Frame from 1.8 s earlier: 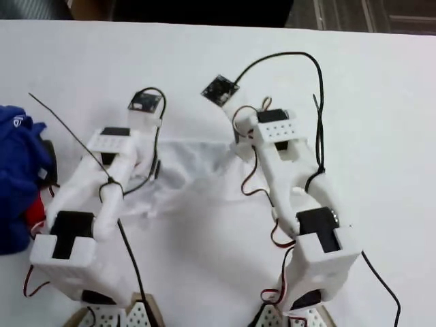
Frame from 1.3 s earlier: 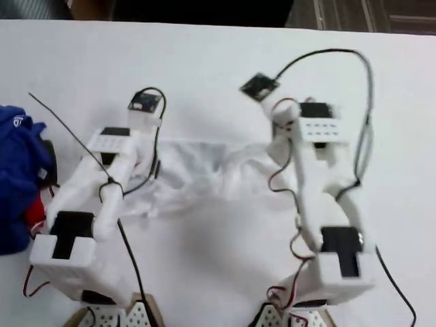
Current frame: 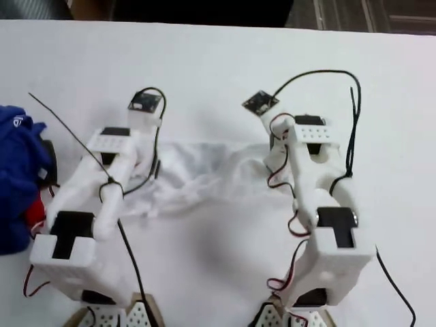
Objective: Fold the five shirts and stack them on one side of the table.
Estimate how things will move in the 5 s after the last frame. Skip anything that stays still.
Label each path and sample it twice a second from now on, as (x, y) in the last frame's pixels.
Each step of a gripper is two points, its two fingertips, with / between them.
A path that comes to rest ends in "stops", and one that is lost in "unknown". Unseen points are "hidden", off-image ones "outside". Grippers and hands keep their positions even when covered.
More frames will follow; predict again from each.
left gripper: (144, 188)/(153, 187) (144, 188)/(153, 187) (144, 188)/(153, 187) (130, 167)/(141, 168) (126, 192)/(140, 196) (127, 214)/(139, 221) (123, 170)/(135, 175) (158, 191)/(168, 200) (155, 198)/(165, 207) (101, 172)/(116, 178) (104, 177)/(115, 181)
right gripper: (277, 173)/(283, 170) (285, 145)/(291, 142) (288, 152)/(294, 149) (293, 176)/(299, 174) (306, 183)/(312, 181) (310, 189)/(316, 187) (324, 185)/(332, 183) (317, 181)/(326, 179) (308, 179)/(320, 179) (308, 173)/(322, 174) (307, 175)/(320, 176)

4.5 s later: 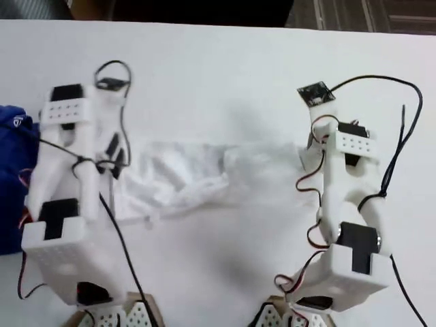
white shirt: (213, 176) (211, 176) (210, 176) (199, 174) (211, 173) (235, 169) (239, 171) (239, 174) stops
left gripper: (101, 172)/(116, 178) (104, 177)/(115, 181) (108, 181)/(114, 184) (93, 169)/(97, 172) (133, 158)/(138, 160) (213, 157)/(217, 160) (254, 176)/(258, 179) (254, 172)/(265, 182) (165, 144)/(177, 149) (94, 146)/(104, 148) (101, 195)/(110, 196)
right gripper: (308, 173)/(322, 174) (307, 175)/(320, 176) (305, 177)/(318, 178) (325, 187)/(337, 189) (333, 200)/(344, 204) (345, 203)/(356, 207) (347, 203)/(358, 207) (347, 203)/(358, 207) (342, 196)/(353, 200) (312, 168)/(324, 168) (225, 156)/(236, 152)

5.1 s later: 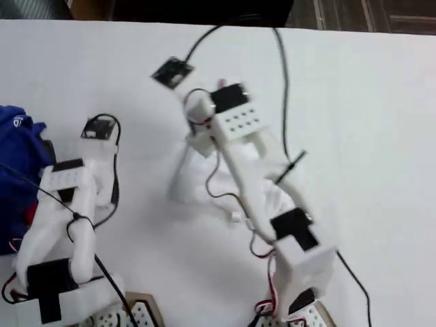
right gripper: (208, 154)/(218, 149) (189, 161)/(198, 156) (223, 182)/(232, 178) (259, 176)/(268, 172) (250, 172)/(260, 168) (254, 174)/(264, 170) (270, 189)/(279, 186) (278, 187)/(286, 184) (282, 165)/(291, 163) (280, 157)/(290, 154) (283, 144)/(294, 142)

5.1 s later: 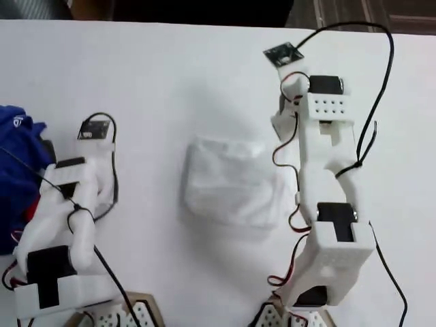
white shirt: (240, 184) (240, 184) (240, 183) (241, 180) (242, 175) stops
right gripper: (283, 142)/(295, 139) (270, 153)/(282, 150) (268, 161)/(276, 158) (267, 158)/(273, 156) (266, 150)/(272, 147) (266, 144)/(273, 141) (270, 149)/(279, 146) (267, 180)/(277, 177) (278, 187)/(289, 185) (289, 206)/(300, 205) (281, 188)/(296, 186)

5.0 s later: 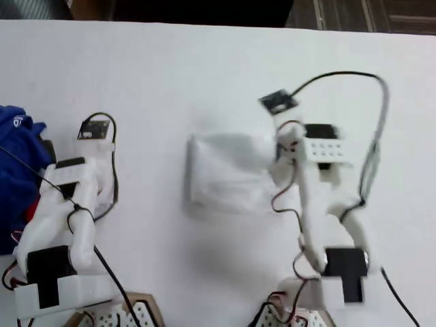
white shirt: (243, 172) (247, 172) (252, 171) (274, 166) (344, 152) (369, 153) stops
left gripper: (102, 205)/(112, 206) (102, 205)/(112, 206) (102, 205)/(112, 206) (102, 205)/(112, 206) (102, 205)/(112, 206) (102, 205)/(112, 206) (102, 205)/(112, 206) (102, 205)/(112, 206) (84, 202)/(95, 203) (38, 196)/(53, 195) (22, 200)/(36, 199)
right gripper: (281, 188)/(296, 186) (284, 183)/(296, 182) (287, 177)/(296, 177) (309, 168)/(315, 169) (382, 156)/(387, 158) (402, 163)/(408, 166) (400, 165)/(407, 168) (402, 155)/(411, 160) (385, 150)/(397, 154) (333, 157)/(346, 158) (314, 182)/(328, 181)

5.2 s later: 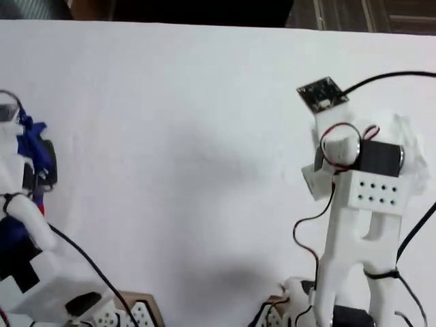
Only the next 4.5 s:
blue shirt: (17, 175) (17, 175) (17, 175) (17, 175) (17, 175) (19, 171) (21, 166) (51, 158) (130, 155) (166, 168)
left gripper: (24, 204)/(36, 203) (29, 186)/(45, 186) (9, 195)/(31, 196) (7, 199)/(29, 200) outside outside outside (44, 157)/(50, 159) (138, 155)/(144, 158) (137, 158)/(153, 161)
right gripper: (316, 196)/(330, 196) (313, 205)/(327, 204) (313, 206)/(326, 205) (313, 206)/(326, 205) (313, 206)/(326, 205) (311, 207)/(325, 206) (310, 208)/(323, 207) (310, 213)/(323, 213) (316, 221)/(329, 222) (316, 224)/(330, 225)

